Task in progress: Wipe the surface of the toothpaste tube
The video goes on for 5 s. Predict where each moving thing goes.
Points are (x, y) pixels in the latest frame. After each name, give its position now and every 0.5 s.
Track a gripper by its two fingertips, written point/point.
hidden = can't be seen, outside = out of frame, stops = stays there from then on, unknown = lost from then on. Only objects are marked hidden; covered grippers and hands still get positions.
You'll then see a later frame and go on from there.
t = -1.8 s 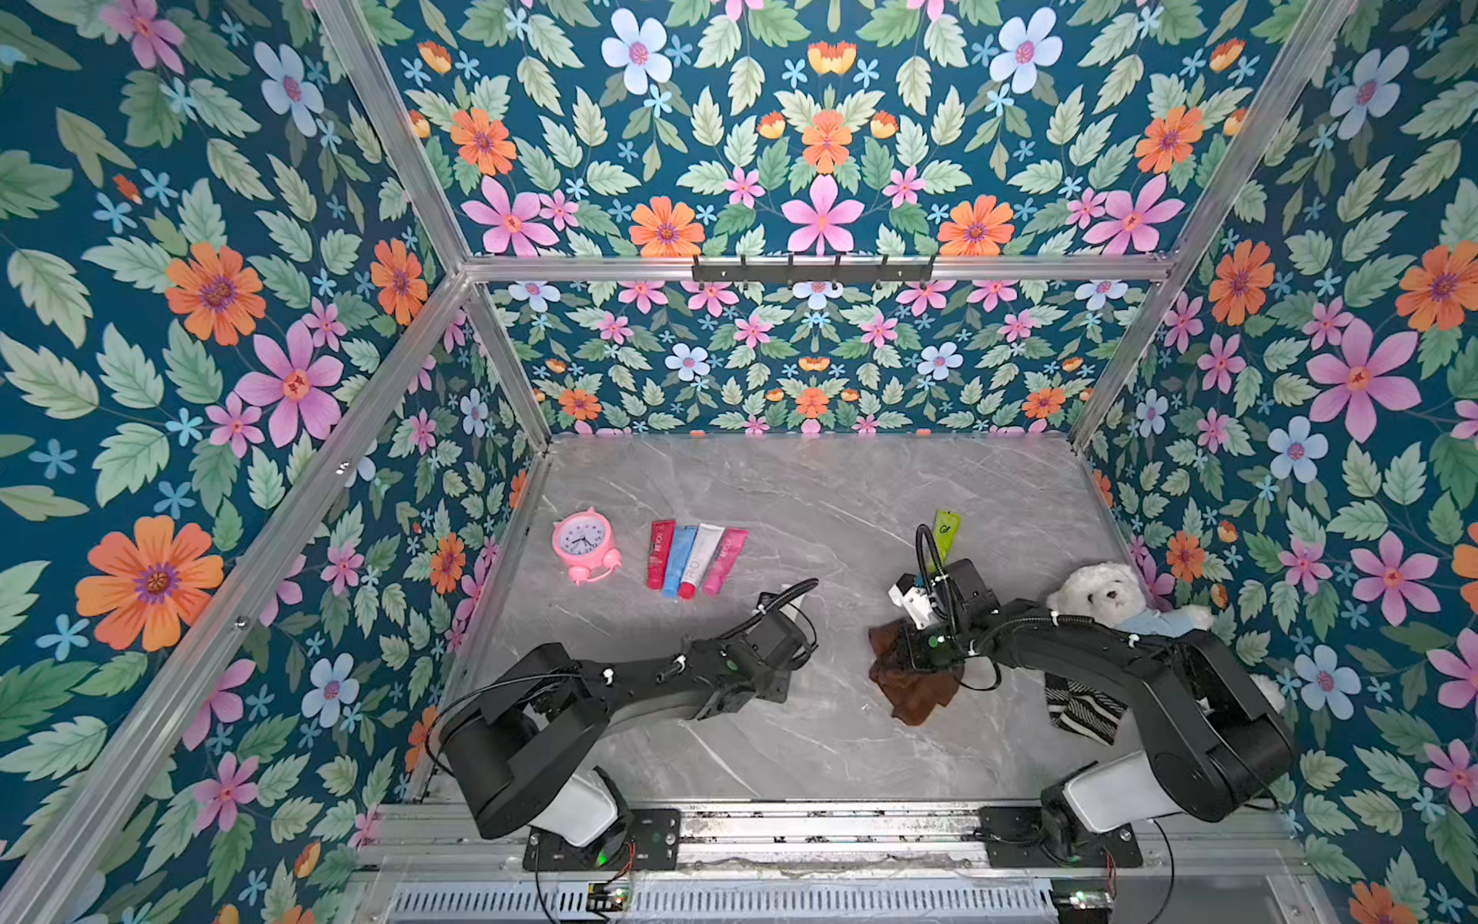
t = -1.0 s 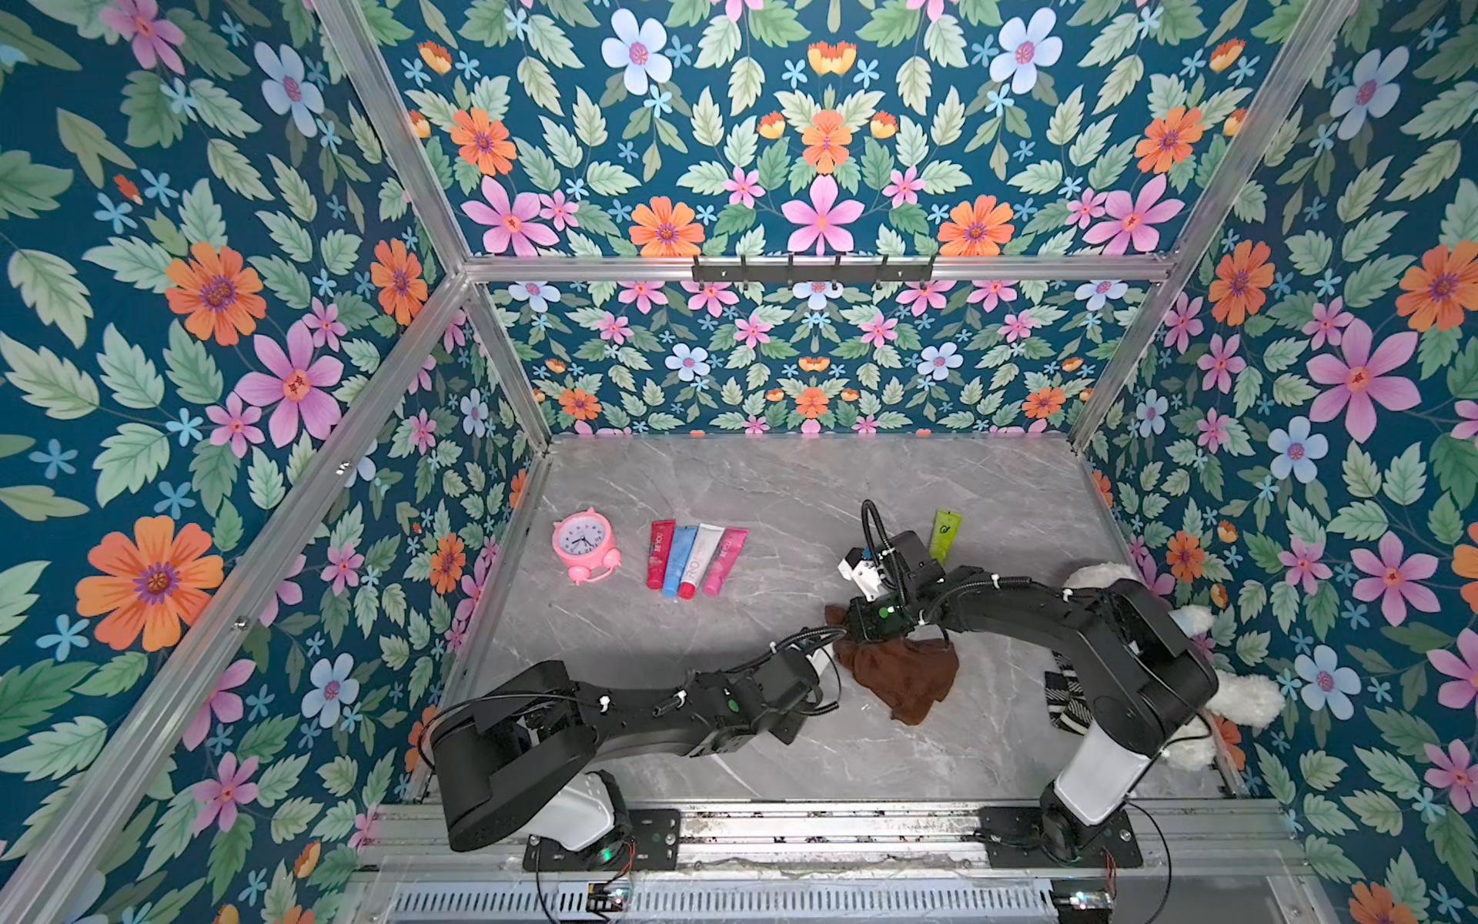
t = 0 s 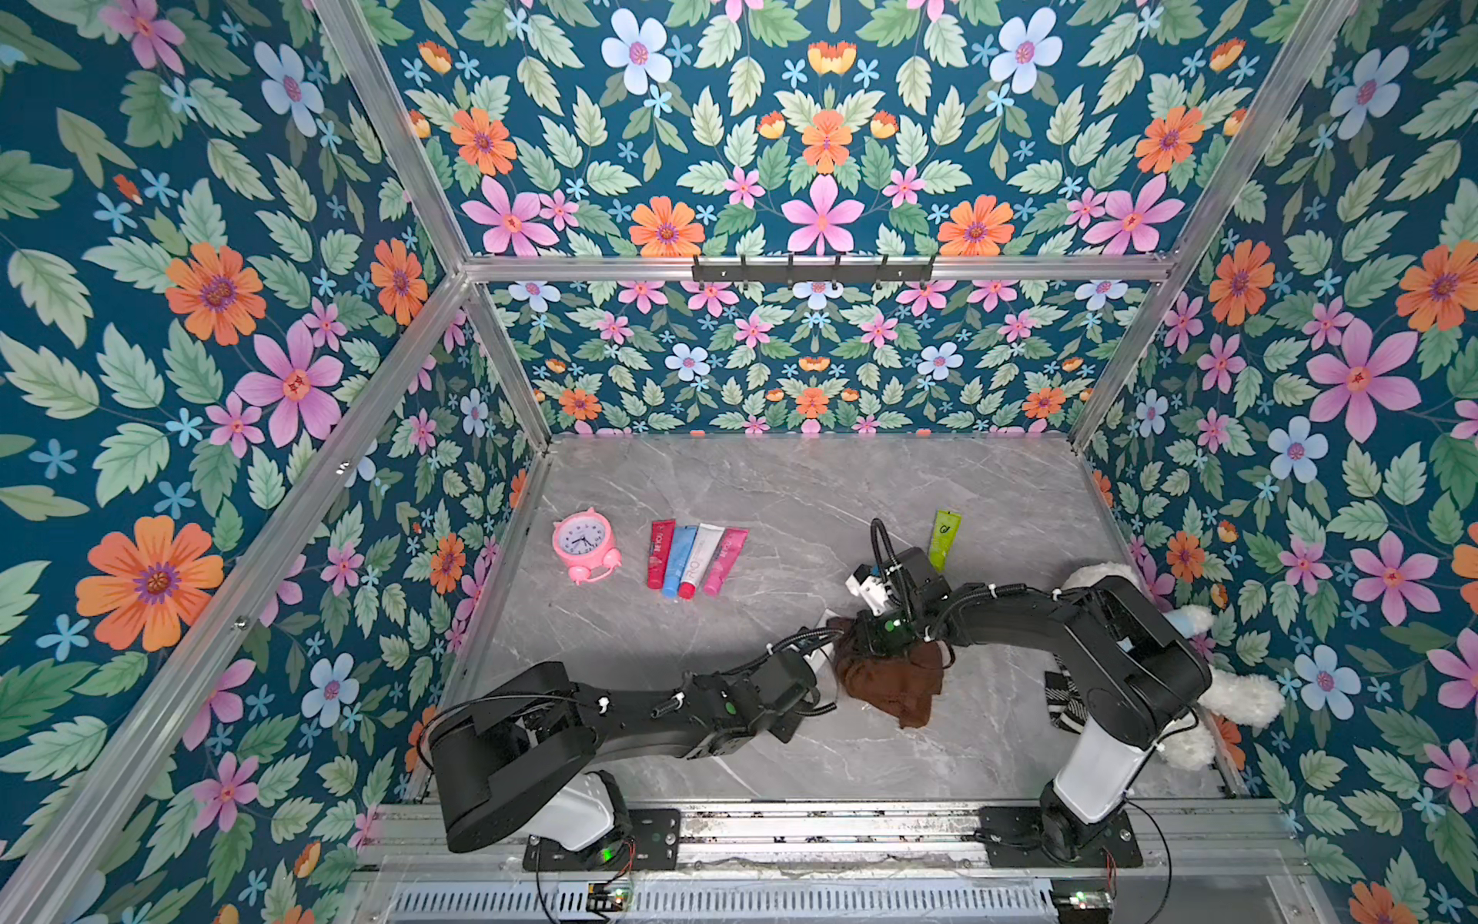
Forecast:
white tube with orange cap: (813, 649) (812, 649) (811, 649) (811, 647) (809, 649) (812, 653) (811, 654) (811, 653) (811, 652) (810, 640) (769, 577)
robot's left gripper: (787, 687)/(799, 696) (789, 688)/(800, 697) (786, 689)/(797, 698) (783, 685)/(794, 694) (784, 689)/(796, 698) (786, 689)/(798, 698) (783, 690)/(795, 699) (783, 686)/(794, 695) (784, 688)/(796, 697) (780, 676)/(792, 685) (758, 611)/(771, 613)
robot's right gripper: (840, 649)/(841, 649) (829, 634)/(830, 634) (813, 668)/(814, 668) (844, 620)/(845, 620) (803, 651)/(804, 651) (848, 627)/(849, 627) (815, 667)/(816, 667) (849, 637)/(851, 637) (817, 657)/(817, 657) (865, 634)/(866, 634) (895, 684)/(896, 683)

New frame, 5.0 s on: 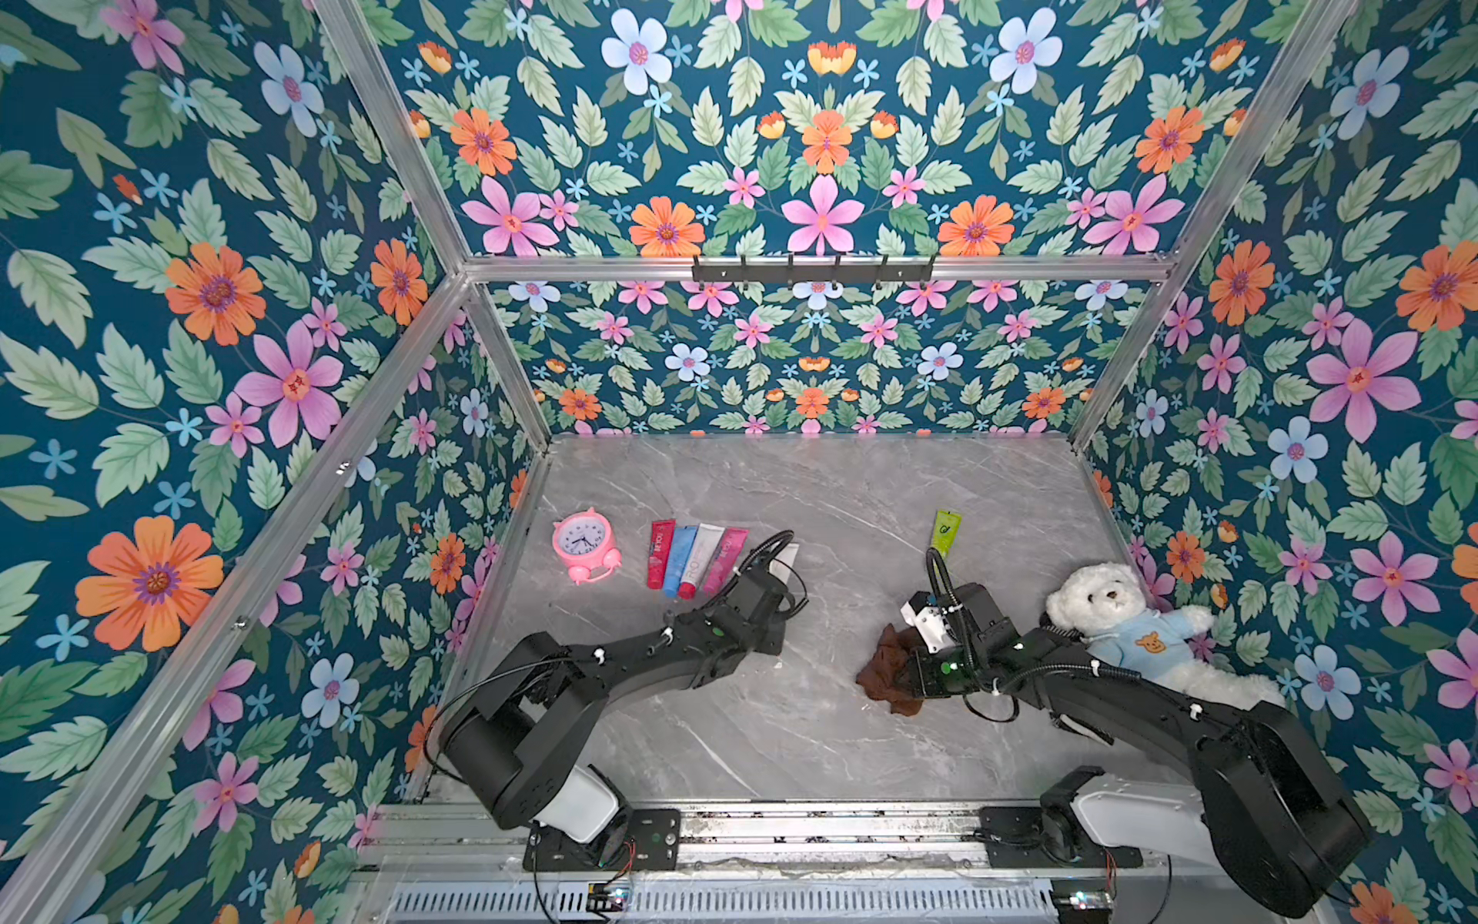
lime green tube: (942, 543) (942, 543) (942, 543) (942, 543) (942, 543) (942, 543) (942, 543) (921, 552) (853, 597) (832, 637) (820, 661)
robot's left gripper: (759, 614)/(772, 617) (737, 591)/(750, 591) (731, 593)/(747, 594) (736, 557)/(769, 560) (846, 532)/(889, 543) (907, 544)/(948, 556) (919, 555)/(950, 566) (902, 567)/(915, 571) (814, 624)/(828, 631) (799, 672)/(812, 680) (800, 679)/(812, 687)
robot's right gripper: (894, 681)/(895, 681) (896, 688)/(897, 688) (896, 687)/(897, 687) (898, 686)/(900, 686) (916, 712)/(918, 712) (917, 719)/(917, 719) (916, 719)/(916, 719) (918, 715)/(919, 716) (916, 643)/(917, 643) (851, 632)/(851, 632) (848, 642)/(849, 642)

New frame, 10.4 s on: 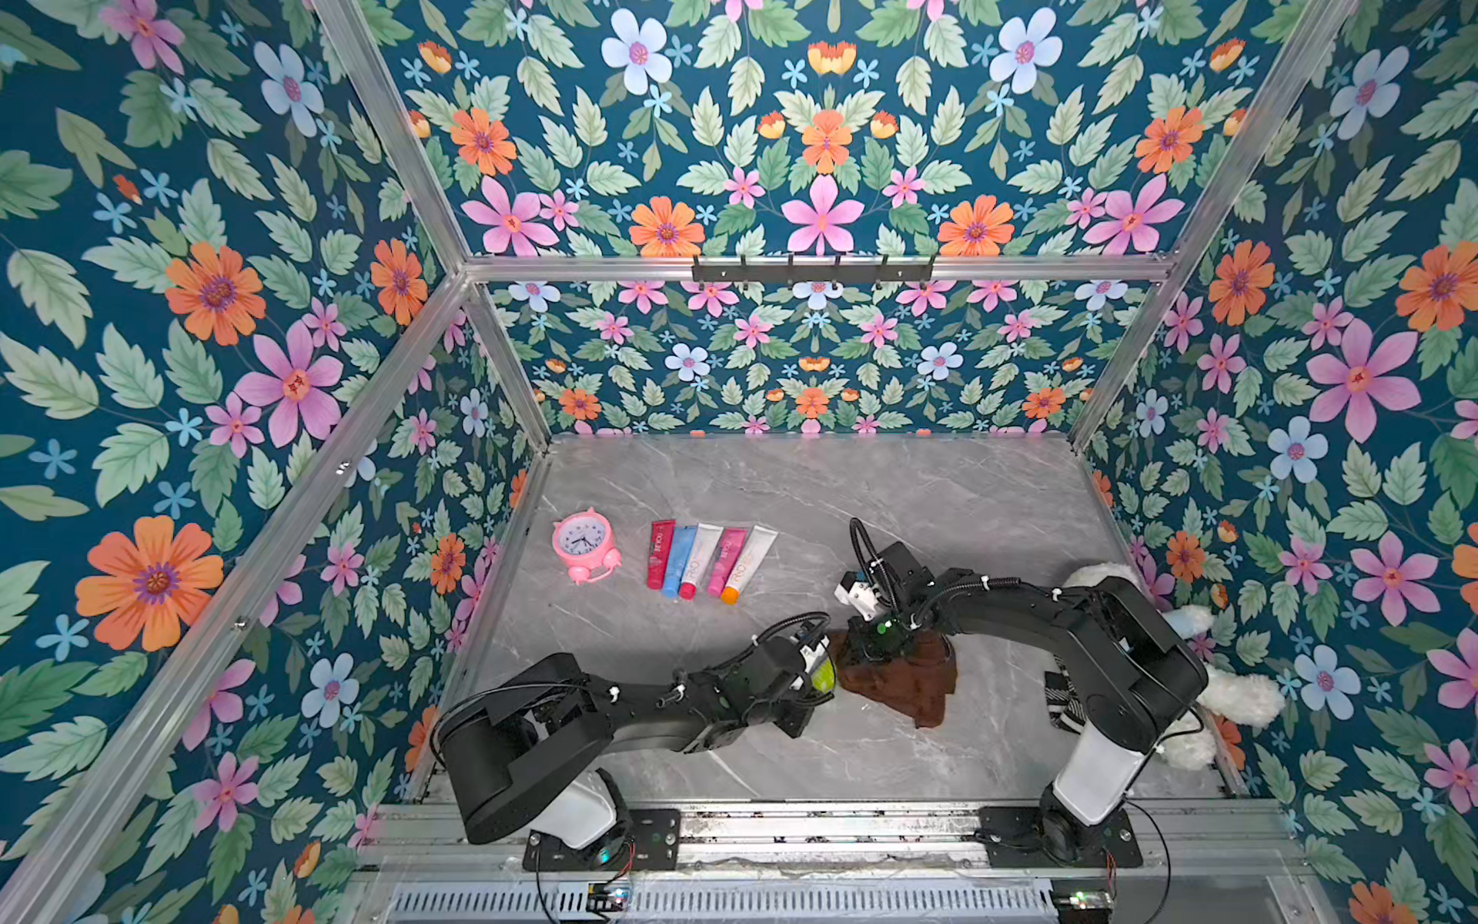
robot's right gripper: (841, 662)/(842, 662) (841, 665)/(843, 665) (858, 657)/(859, 657) (852, 655)/(853, 655) (848, 657)/(849, 657) (871, 636)/(872, 636) (843, 667)/(844, 667) (871, 650)/(872, 650) (839, 664)/(841, 663) (859, 657)/(860, 657) (865, 638)/(866, 638)

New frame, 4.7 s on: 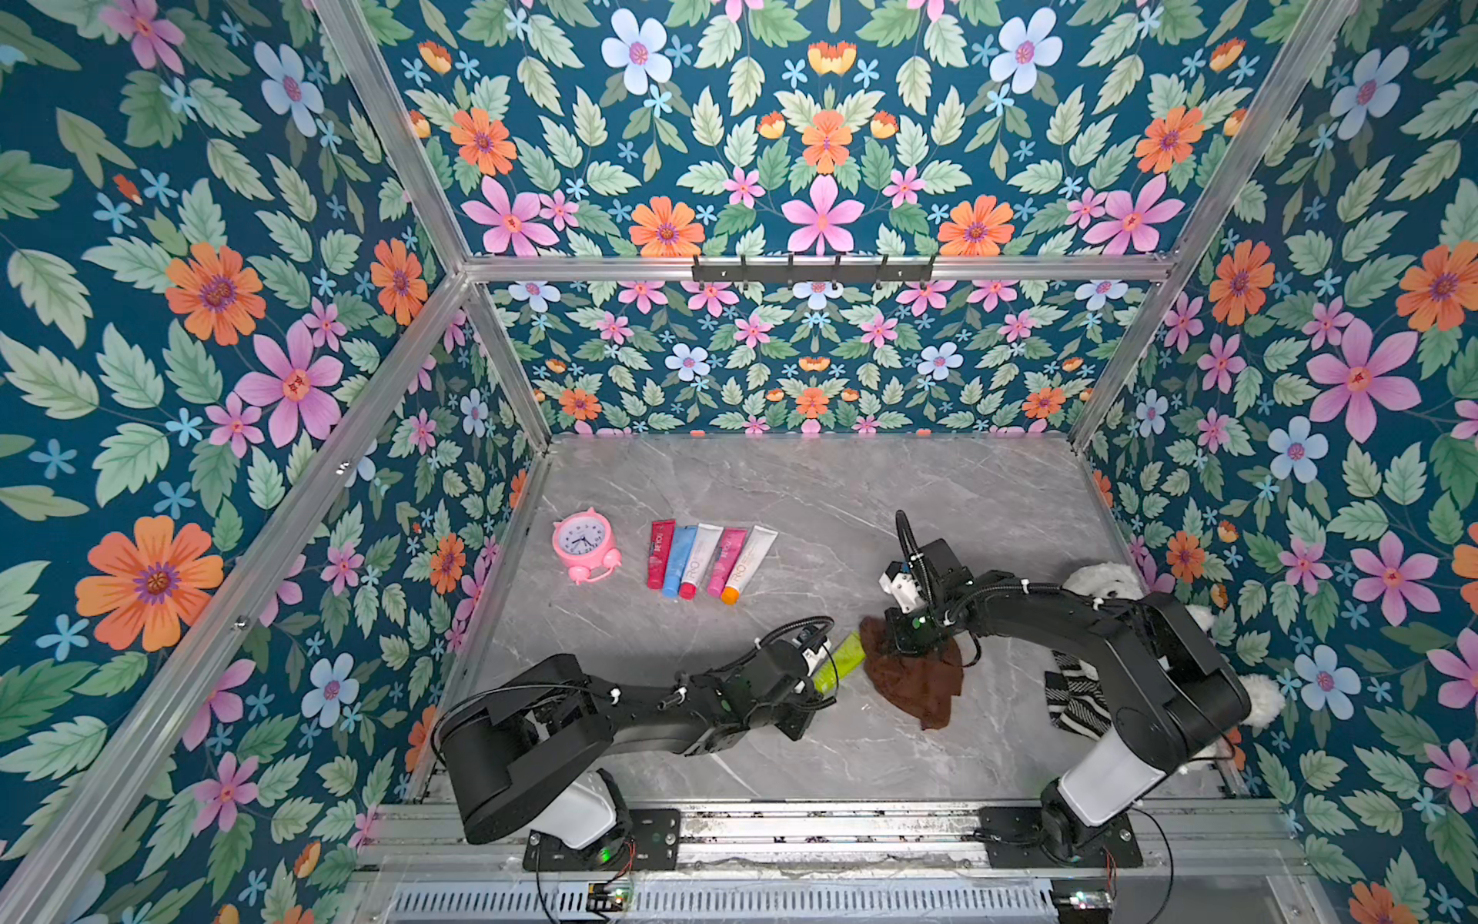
robot's left gripper: (807, 690)/(820, 700) (809, 690)/(821, 700) (807, 691)/(819, 700) (807, 692)/(820, 702) (807, 692)/(819, 701) (807, 692)/(819, 702) (808, 692)/(820, 701) (799, 683)/(812, 691) (820, 664)/(848, 674) (801, 641)/(820, 643) (813, 650)/(830, 650)
robot's right gripper: (880, 647)/(881, 647) (845, 654)/(846, 654) (855, 655)/(856, 655) (866, 643)/(867, 643) (839, 668)/(840, 668) (876, 646)/(877, 646) (843, 665)/(844, 665) (904, 650)/(905, 650) stops

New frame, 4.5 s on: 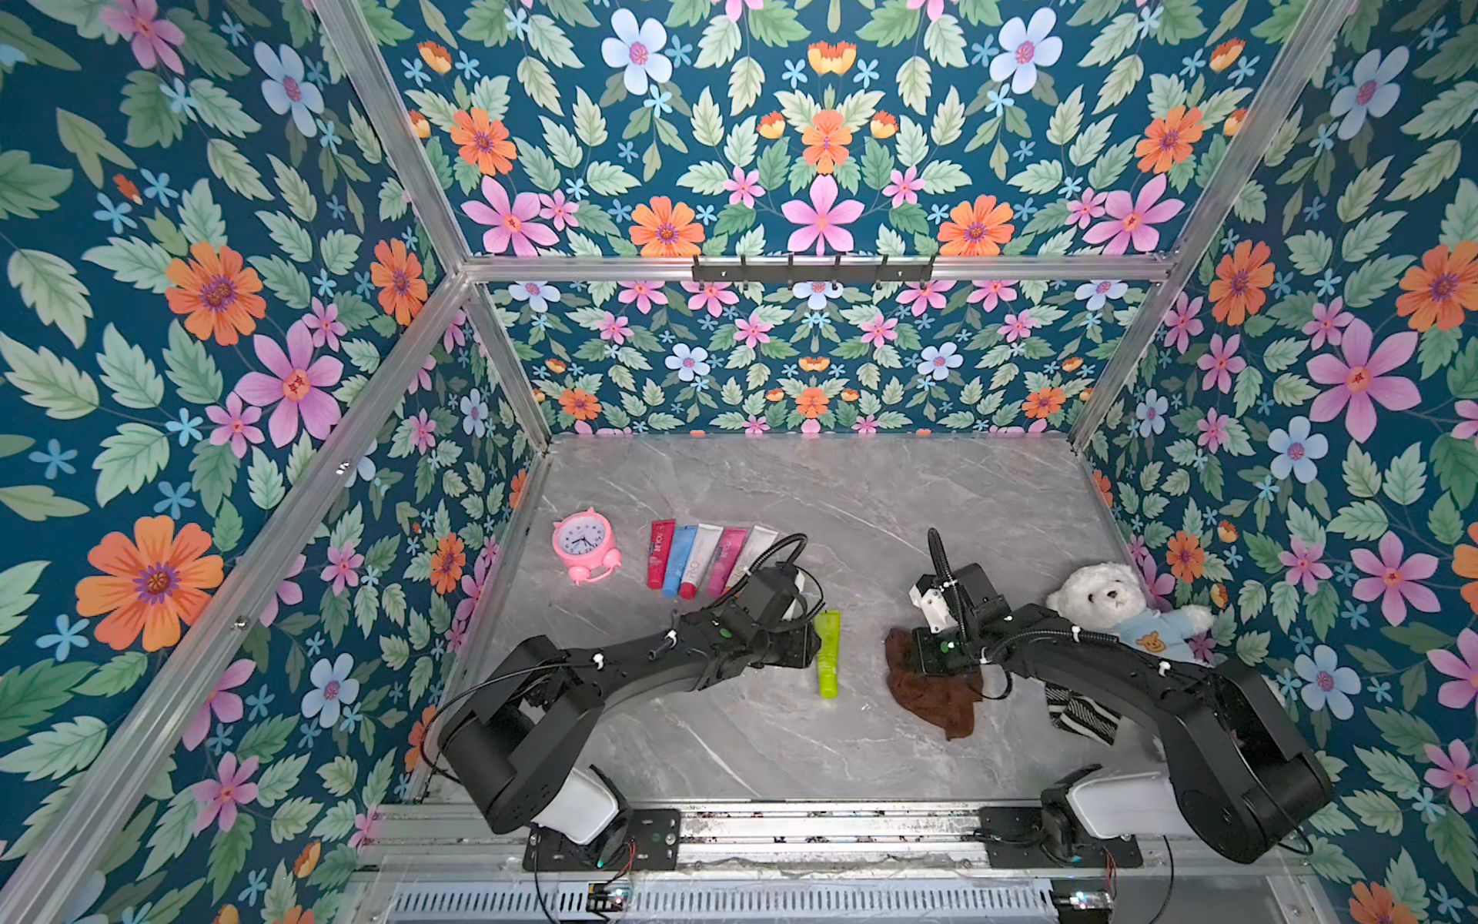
lime green tube: (829, 654) (823, 648) (818, 642) (807, 637) (794, 631) (781, 626) (776, 628) (776, 628) (785, 628) (813, 658) (836, 681)
robot's left gripper: (801, 641)/(820, 643) (813, 650)/(830, 650) (831, 646)/(831, 646) (764, 627)/(765, 628) (767, 630)/(771, 633) (782, 627)/(804, 639) (719, 662)/(761, 669) (745, 661)/(779, 668) (766, 667)/(775, 670) (812, 699)/(823, 708) (812, 701)/(824, 711)
robot's right gripper: (906, 660)/(907, 660) (906, 661)/(907, 661) (906, 659)/(907, 659) (906, 659)/(907, 659) (906, 660)/(907, 660) (905, 661)/(906, 661) (904, 661)/(905, 661) (904, 662)/(905, 662) (901, 658)/(902, 658) (866, 648)/(868, 648) (867, 663)/(868, 663)

